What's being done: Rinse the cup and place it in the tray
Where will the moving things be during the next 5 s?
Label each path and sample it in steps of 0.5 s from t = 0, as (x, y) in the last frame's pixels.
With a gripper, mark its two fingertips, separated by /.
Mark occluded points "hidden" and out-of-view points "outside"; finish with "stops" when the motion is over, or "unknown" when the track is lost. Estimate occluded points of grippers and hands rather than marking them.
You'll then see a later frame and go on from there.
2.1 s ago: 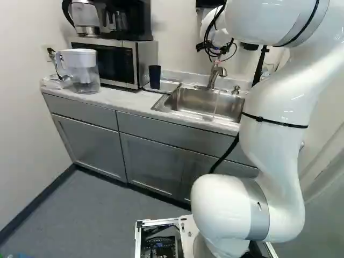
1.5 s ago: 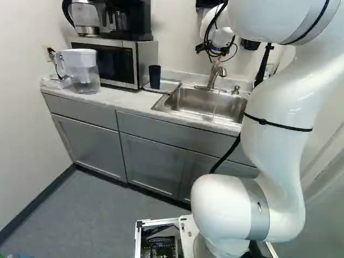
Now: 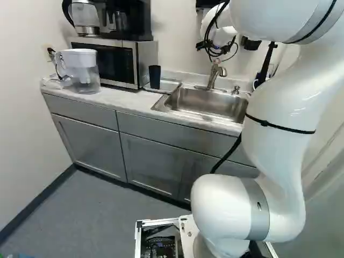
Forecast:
black gripper with orange fingertips: (199, 50)/(223, 54) (195, 50)/(218, 55) (188, 55)/(213, 60) (187, 66)/(212, 70) (191, 74)/(216, 77) (197, 80)/(222, 83) (206, 82)/(232, 87) (208, 83)/(235, 89) stops

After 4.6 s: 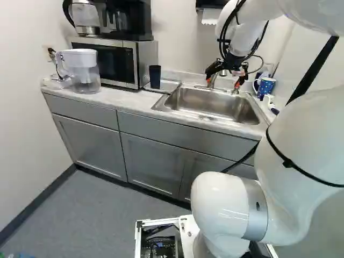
metal faucet handle: (216, 59) (217, 59) (217, 59) (215, 60) (211, 59) (205, 58) stops

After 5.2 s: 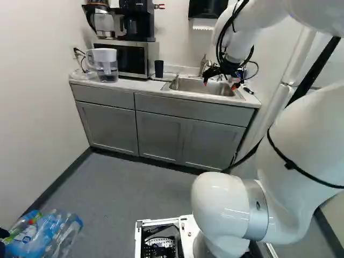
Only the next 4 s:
black gripper with orange fingertips: (206, 86)/(232, 90) (202, 90)/(226, 95) (196, 96)/(220, 100) (189, 102)/(213, 107) (184, 108)/(208, 112) (181, 113)/(204, 117) (179, 115)/(203, 119) (178, 116)/(202, 120) (177, 118)/(201, 122)

